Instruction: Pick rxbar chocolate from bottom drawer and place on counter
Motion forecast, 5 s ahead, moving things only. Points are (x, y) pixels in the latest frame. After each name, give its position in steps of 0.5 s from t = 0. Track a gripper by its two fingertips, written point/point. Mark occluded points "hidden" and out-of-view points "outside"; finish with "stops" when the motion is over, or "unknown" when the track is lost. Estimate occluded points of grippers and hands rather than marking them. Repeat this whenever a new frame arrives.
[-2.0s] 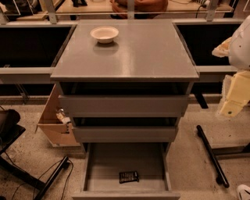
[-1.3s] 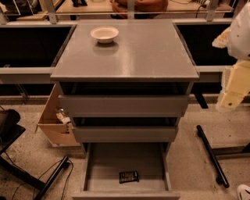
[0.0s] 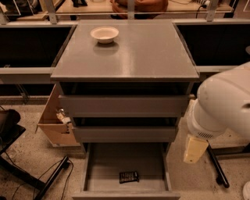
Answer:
robot gripper: (189, 162)/(191, 102) (182, 168)/(186, 112) (177, 168)/(180, 116) (158, 176)/(161, 131) (148, 178)/(154, 138) (147, 180)/(151, 141) (142, 186)/(143, 149) (140, 188)/(140, 154) (137, 188)/(137, 157) (134, 189)/(134, 160) (131, 189)/(131, 162)

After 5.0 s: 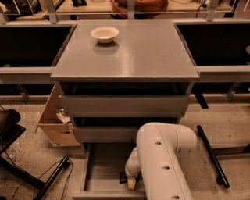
black rxbar chocolate bar: (129, 177) (129, 177) (130, 178) (131, 178) (132, 175) (141, 175) (151, 177) (160, 169) (165, 153) (164, 149) (162, 130)
robot gripper: (131, 189)/(131, 162) (129, 189)/(129, 165) (129, 187)/(129, 169) (129, 183)/(131, 172) (130, 180)/(132, 169) (139, 181)/(140, 169) (148, 185)/(150, 171) (158, 177)/(159, 163) (162, 161)/(163, 146) (161, 158)/(161, 143) (159, 141)/(159, 124)

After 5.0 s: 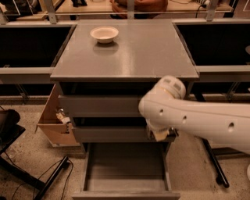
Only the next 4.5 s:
black rxbar chocolate bar: (162, 130) (158, 104) (154, 77) (153, 55) (155, 49) (155, 46) (153, 43) (142, 60) (137, 64) (134, 67)
robot gripper: (159, 141)/(159, 124) (156, 114)/(154, 97) (153, 87)/(150, 70) (154, 65)/(149, 48) (155, 58)/(151, 42) (155, 55)/(151, 39) (154, 53)/(149, 37) (158, 58)/(143, 25) (168, 63)/(147, 19) (175, 66)/(150, 15)

